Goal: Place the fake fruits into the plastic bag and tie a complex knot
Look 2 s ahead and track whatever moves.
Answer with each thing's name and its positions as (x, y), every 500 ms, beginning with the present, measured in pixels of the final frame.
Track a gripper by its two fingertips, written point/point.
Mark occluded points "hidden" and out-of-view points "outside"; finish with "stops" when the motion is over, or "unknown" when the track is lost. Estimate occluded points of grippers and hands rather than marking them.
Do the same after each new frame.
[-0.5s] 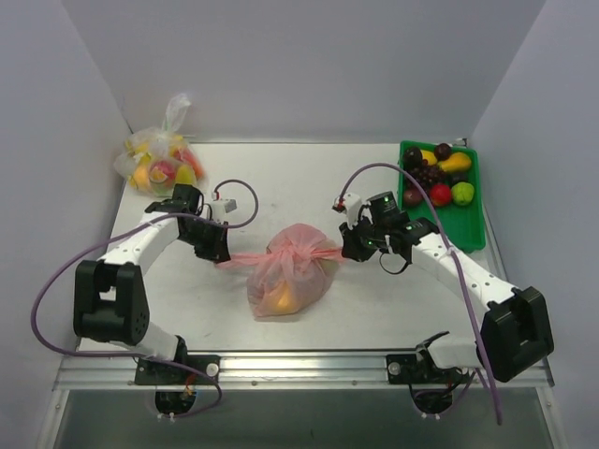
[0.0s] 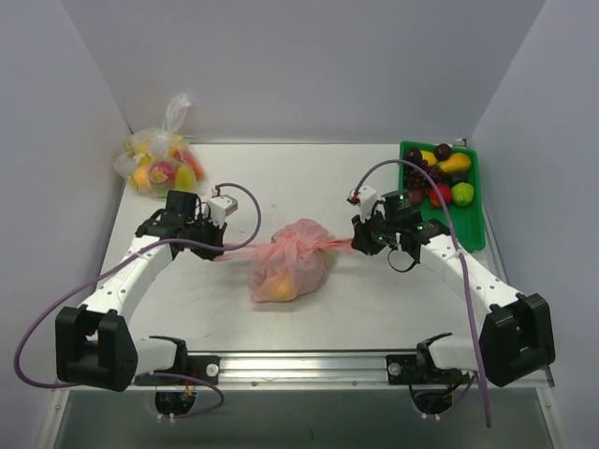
pink plastic bag of fruit: (289, 261) (294, 251) (293, 211) stops
robot's left gripper: (219, 252)/(219, 252) (223, 230)/(223, 230) (240, 185)/(240, 185) (228, 171)/(253, 184) (194, 184)/(222, 191)
robot's right gripper: (356, 245)/(358, 244) (363, 232)/(365, 231) (343, 191)/(344, 189) (333, 194)/(357, 180) (377, 215)/(405, 208)

